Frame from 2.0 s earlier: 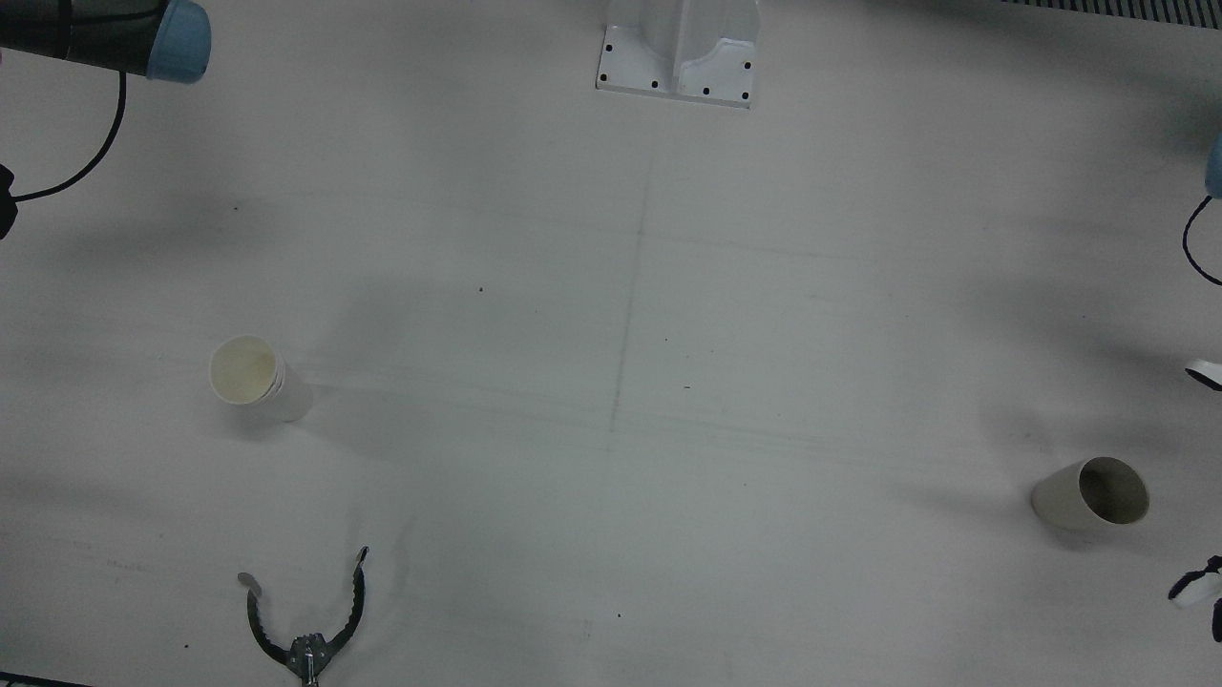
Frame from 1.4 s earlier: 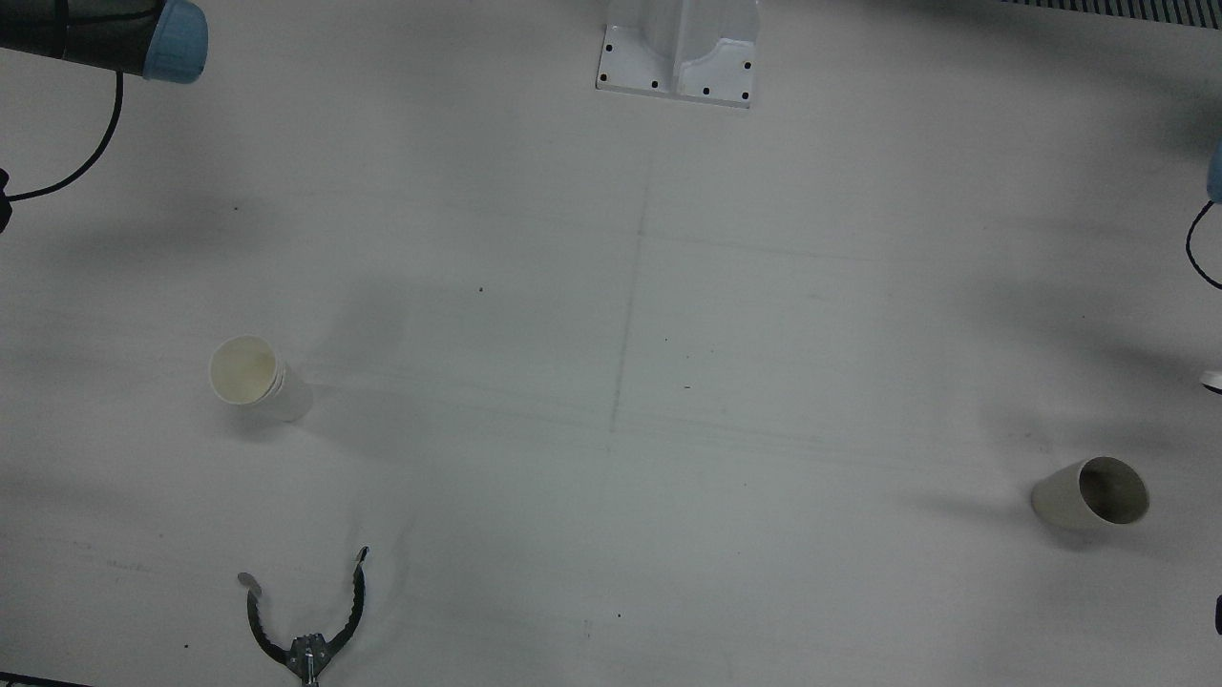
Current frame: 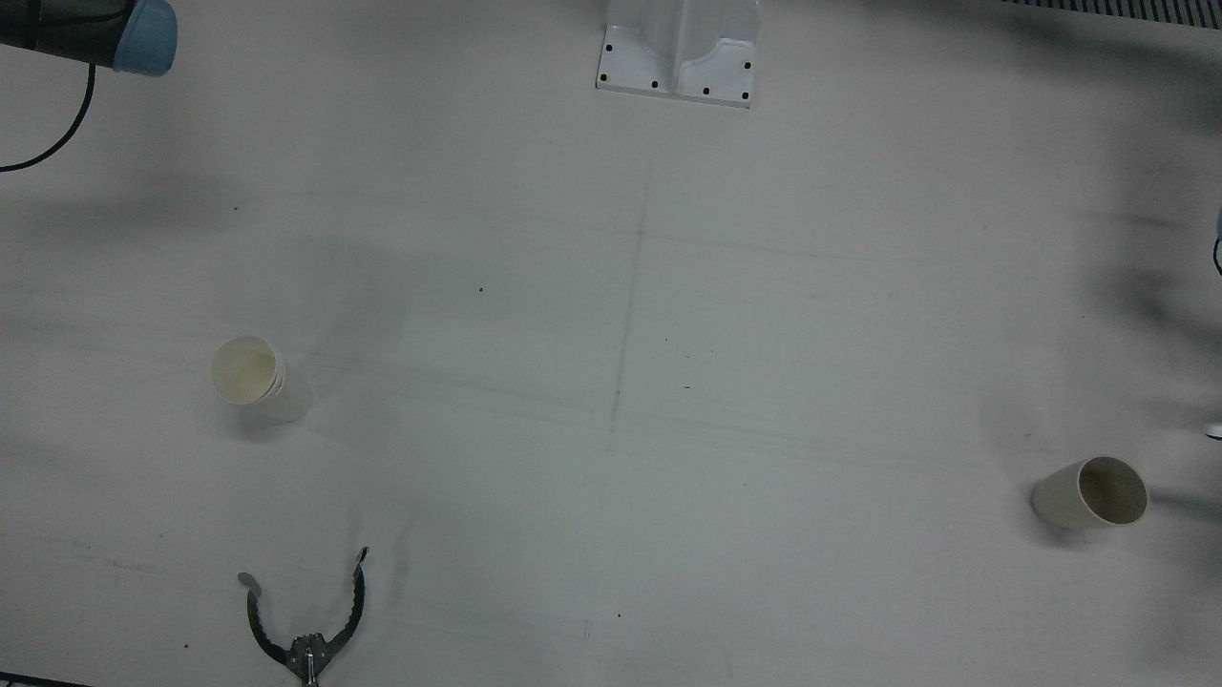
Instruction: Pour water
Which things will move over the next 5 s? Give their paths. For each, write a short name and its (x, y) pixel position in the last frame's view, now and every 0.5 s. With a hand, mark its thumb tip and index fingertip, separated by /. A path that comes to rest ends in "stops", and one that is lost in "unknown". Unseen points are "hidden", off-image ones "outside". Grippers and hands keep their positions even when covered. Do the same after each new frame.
grey-beige cup: (1090, 494) (1090, 494) (1090, 494) (1090, 494) (1090, 494) (1090, 494) (1087, 491) (1085, 494) (1098, 495) (1125, 493) (1151, 487)
right robot hand: (1207, 431)/(1220, 611) (1167, 429)/(1202, 606) (1127, 426)/(1183, 601) (1096, 427)/(1166, 600) (1087, 438)/(1156, 609) (1076, 445)/(1139, 613) (1053, 440)/(1098, 598) (1060, 451)/(1063, 551) (1076, 457)/(1058, 523) (1097, 454)/(1081, 519) (1121, 446)/(1110, 513)

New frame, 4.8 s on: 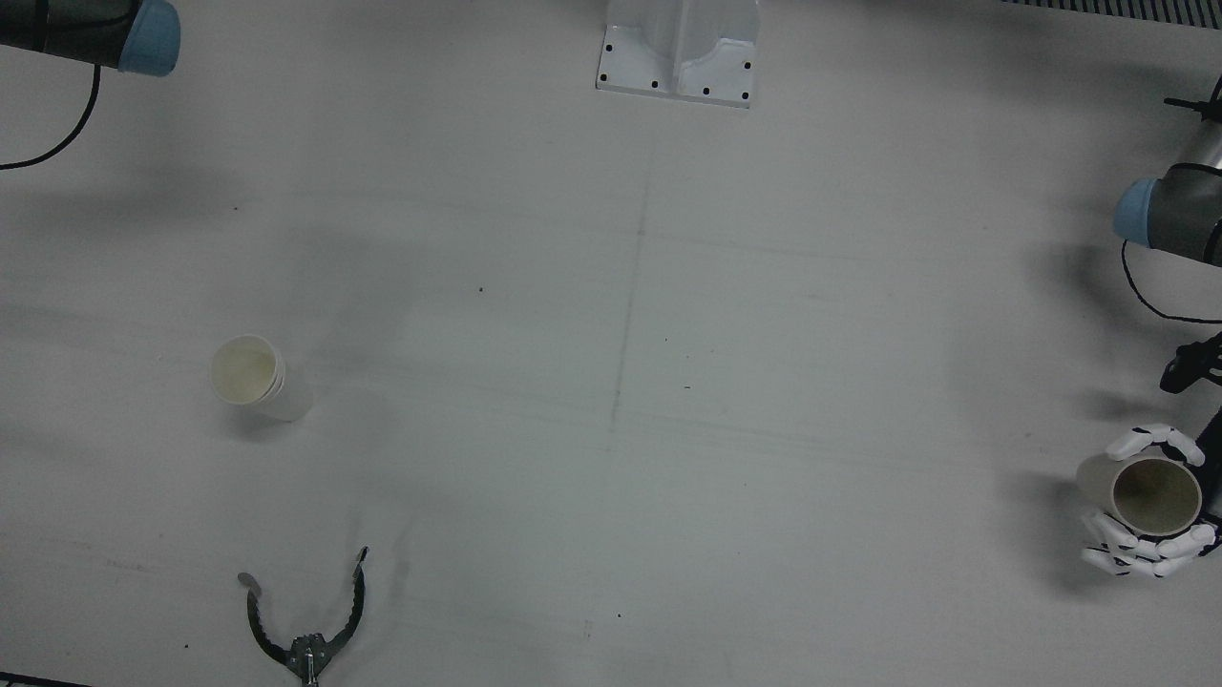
grey-beige cup: (1140, 492) (1165, 479) (1190, 466) (1194, 466) (1194, 466) (1192, 467) (1190, 467) (1192, 467) (1195, 466) (1200, 464) (1209, 460)
left robot hand: outside outside (248, 334)/(134, 431) (272, 334)/(168, 434) (282, 336)/(181, 437) (280, 338)/(177, 440) (279, 341)/(172, 442) (287, 343)/(183, 442) (296, 344)/(196, 441) (306, 348)/(214, 442) (319, 357)/(242, 447)
right robot hand: (1109, 452)/(1094, 517) (1136, 438)/(1129, 507) (1163, 424)/(1165, 497) (1167, 424)/(1169, 496) (1167, 424)/(1169, 497) (1165, 425)/(1167, 497) (1163, 425)/(1165, 498) (1165, 425)/(1167, 498) (1168, 424)/(1169, 498) (1173, 423)/(1173, 496) (1180, 420)/(1182, 491)

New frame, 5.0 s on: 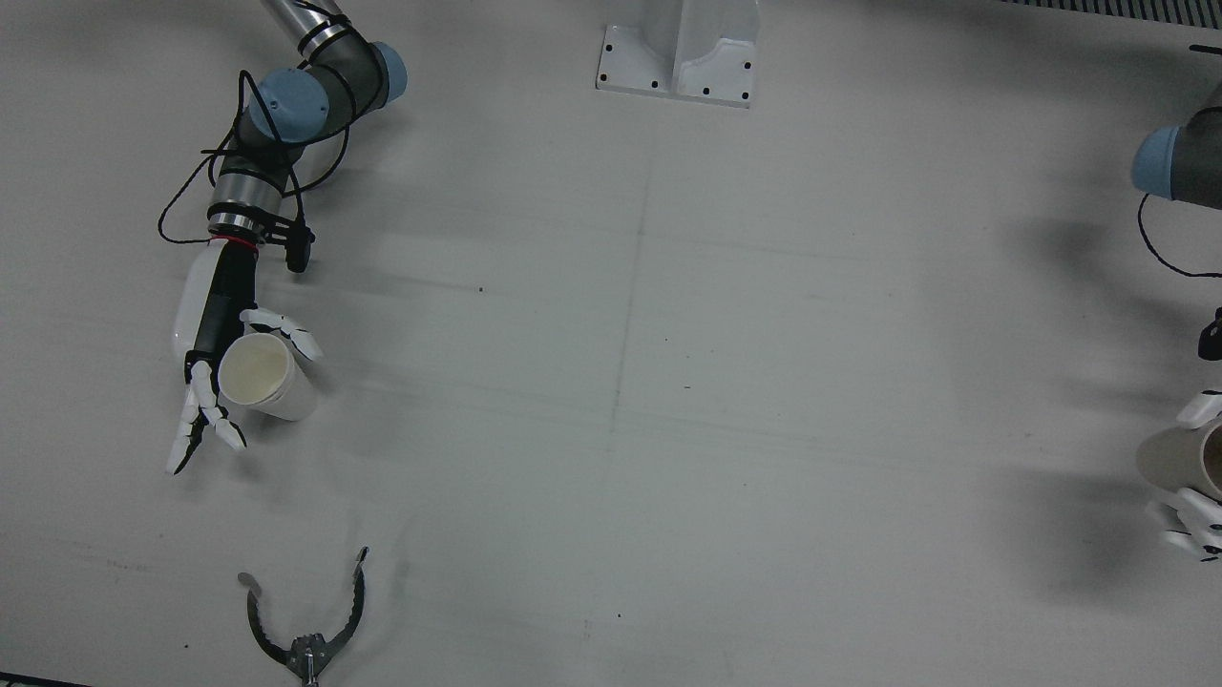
white paper cup: (267, 376) (270, 371) (267, 364) (230, 348) (206, 314) (270, 188) (364, 159) (444, 148) (508, 139) (529, 137) (484, 129)
grey-beige cup: (1209, 460) (1216, 455) (1208, 444) (1131, 411) (1020, 365) (743, 252) (679, 209) (641, 189) (613, 175) (615, 183) (664, 217)
left robot hand: (319, 357)/(242, 447) (318, 358)/(267, 422) (312, 355)/(280, 401) (286, 333)/(244, 394) (276, 297)/(218, 366) (368, 184)/(277, 229) (449, 151)/(386, 192) (504, 110)/(502, 165) (550, 80)/(593, 145) (571, 80)/(610, 146) (532, 82)/(553, 140)
right robot hand: (1180, 420)/(1182, 490) (1193, 413)/(1194, 486) (1187, 400)/(1187, 476) (1101, 363)/(1087, 439) (986, 313)/(958, 388) (741, 198)/(691, 267) (690, 156)/(630, 223) (657, 138)/(593, 206) (632, 126)/(565, 196) (630, 135)/(564, 207) (673, 168)/(613, 239)

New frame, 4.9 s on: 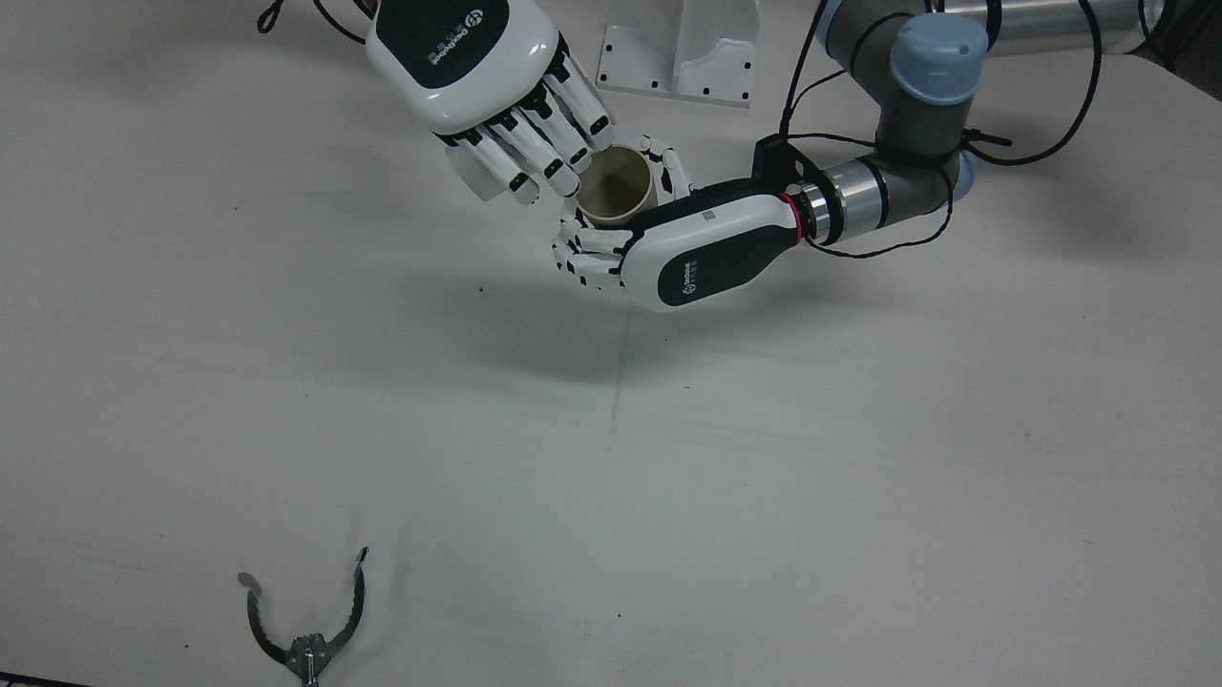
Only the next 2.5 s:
white paper cup: (527, 134) (328, 113) (128, 93) (84, 185) (47, 284) (27, 338)
grey-beige cup: (617, 191) (836, 312) (1055, 433) (1125, 444) (1188, 449) (1220, 452)
left robot hand: (569, 76)/(605, 143) (395, 104)/(362, 130) (220, 132)/(119, 117) (158, 213)/(73, 220) (102, 297)/(38, 328) (71, 343)/(19, 387)
right robot hand: (632, 143)/(567, 214) (824, 261)/(782, 334) (1016, 380)/(996, 454) (1100, 393)/(1088, 468) (1179, 400)/(1175, 476) (1220, 405)/(1220, 481)

